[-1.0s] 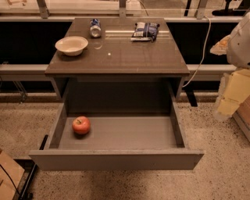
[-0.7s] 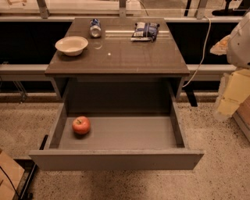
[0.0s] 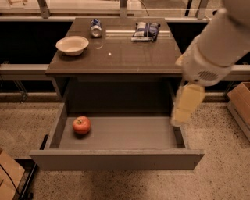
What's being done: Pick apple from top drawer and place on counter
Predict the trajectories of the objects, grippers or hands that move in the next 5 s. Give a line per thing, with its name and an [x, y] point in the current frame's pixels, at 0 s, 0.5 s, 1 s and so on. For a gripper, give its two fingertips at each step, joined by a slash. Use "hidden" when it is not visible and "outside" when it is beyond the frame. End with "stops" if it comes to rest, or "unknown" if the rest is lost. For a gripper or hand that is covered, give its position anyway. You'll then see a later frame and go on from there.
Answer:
red apple: [81, 125] [81, 125] [81, 125] [81, 125] [81, 125] [81, 125] [81, 125] [81, 125] [81, 124] [88, 120] [105, 103]
robot gripper: [176, 123]/[177, 62] [145, 121]/[148, 68] [128, 120]/[132, 75] [117, 122]/[122, 81] [105, 126]/[113, 86] [93, 131]/[103, 93] [83, 136]/[94, 100] [77, 137]/[86, 108] [73, 135]/[78, 117] [81, 130]/[85, 113] [97, 112]/[101, 96]

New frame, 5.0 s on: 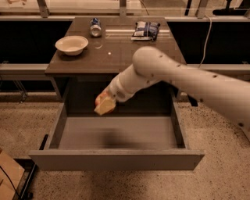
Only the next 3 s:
red apple: [105, 103] [118, 75] [126, 48] [124, 45] [123, 49] [123, 52] [121, 52]
robot gripper: [97, 112]/[101, 96] [108, 85]/[113, 67] [115, 56]/[119, 39] [113, 50]/[118, 37] [111, 52]/[118, 41] [112, 55]/[120, 44] [110, 55]/[122, 43]

